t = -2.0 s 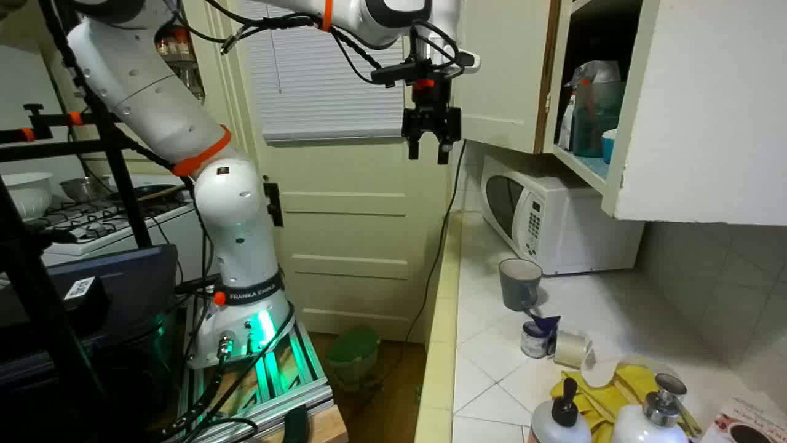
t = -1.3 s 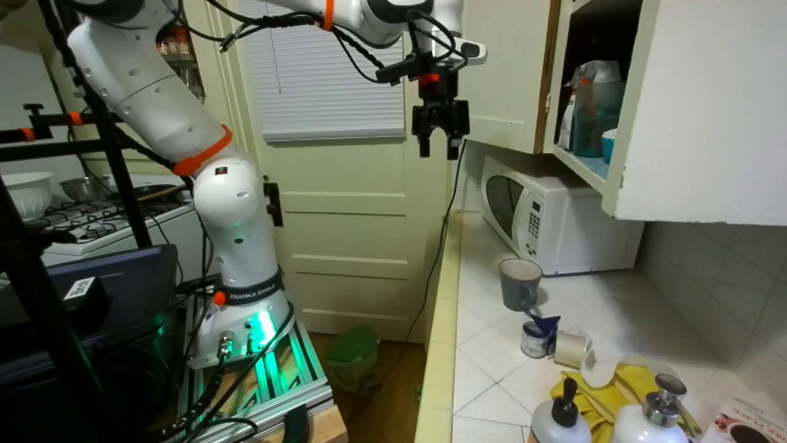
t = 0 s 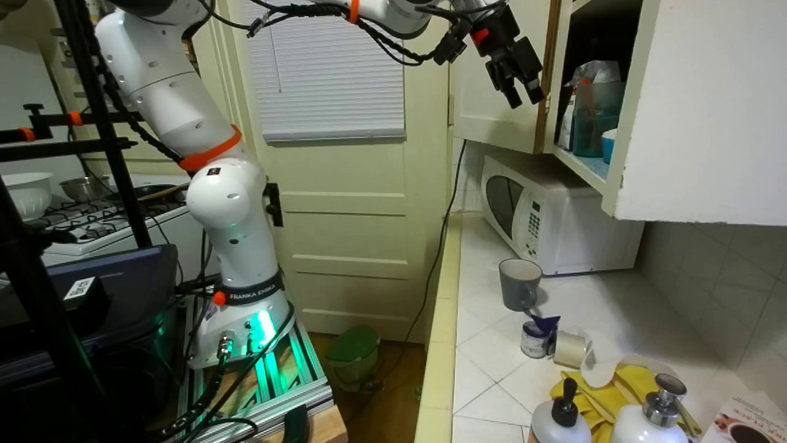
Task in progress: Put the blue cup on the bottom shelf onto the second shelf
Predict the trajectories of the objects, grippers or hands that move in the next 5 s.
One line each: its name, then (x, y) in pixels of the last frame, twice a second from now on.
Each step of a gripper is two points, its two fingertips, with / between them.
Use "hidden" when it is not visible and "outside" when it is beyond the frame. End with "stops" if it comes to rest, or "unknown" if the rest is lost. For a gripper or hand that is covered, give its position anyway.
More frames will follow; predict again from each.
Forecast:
translucent blue-green cup: (596, 118) (596, 118) (596, 118) (596, 118) (596, 118) (593, 117) (587, 110) (581, 100) (567, 81) (547, 56) (530, 30)
gripper: (540, 101)/(519, 107) (583, 87)/(569, 86) (593, 77)/(583, 70) (598, 81)/(591, 71) (601, 92)/(594, 82) (605, 96)/(602, 92) (606, 96)/(605, 95) (603, 84)/(603, 83) (572, 69)/(571, 69) (550, 39)/(549, 39) outside

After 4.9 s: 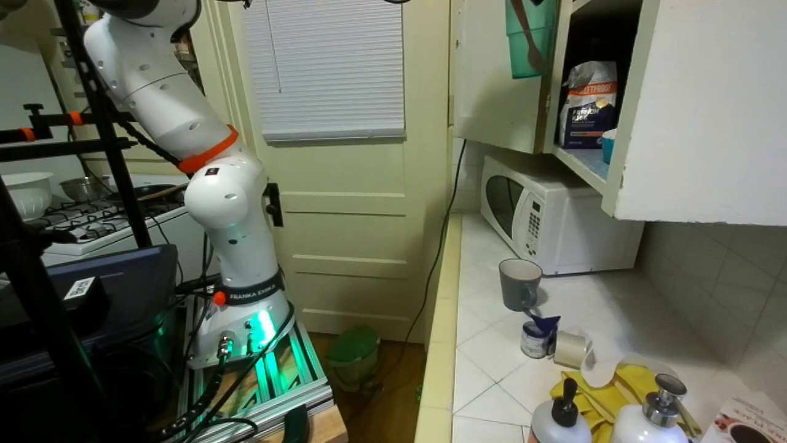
translucent blue-green cup: (530, 34) (533, 3) (553, 0) hidden hidden hidden hidden hidden hidden hidden hidden
gripper: (545, 0)/(544, 1) outside outside outside outside outside outside outside outside stops

